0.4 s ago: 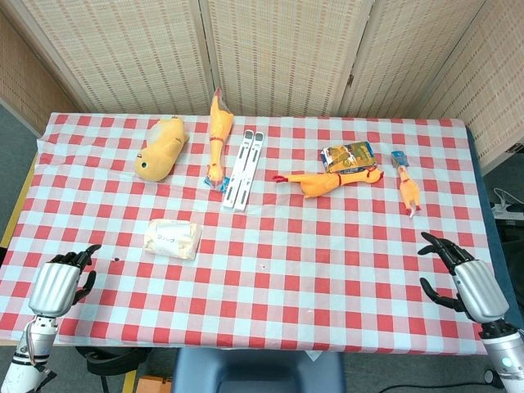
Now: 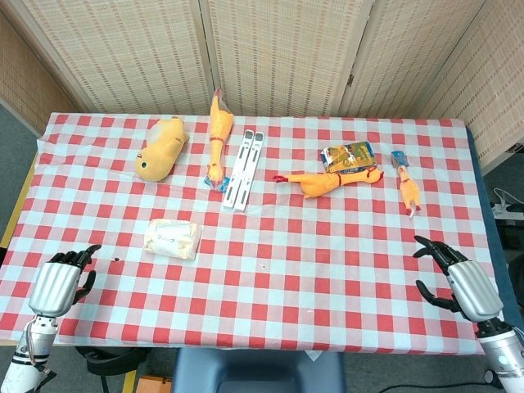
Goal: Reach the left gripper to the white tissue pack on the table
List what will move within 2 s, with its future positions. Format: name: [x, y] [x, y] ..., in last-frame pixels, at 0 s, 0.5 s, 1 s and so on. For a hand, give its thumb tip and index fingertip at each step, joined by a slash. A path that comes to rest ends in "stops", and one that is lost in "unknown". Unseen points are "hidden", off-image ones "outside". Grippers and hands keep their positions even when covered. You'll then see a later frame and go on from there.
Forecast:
white tissue sheet: [171, 230] [171, 230] [171, 230] [171, 230] [157, 222]
left robot hand: [93, 272]/[100, 246] [117, 264]/[130, 236] [152, 238]/[164, 209] [153, 230]/[158, 216] [134, 218]/[136, 210]
right robot hand: [418, 282]/[414, 237] [413, 287]/[406, 246] stops

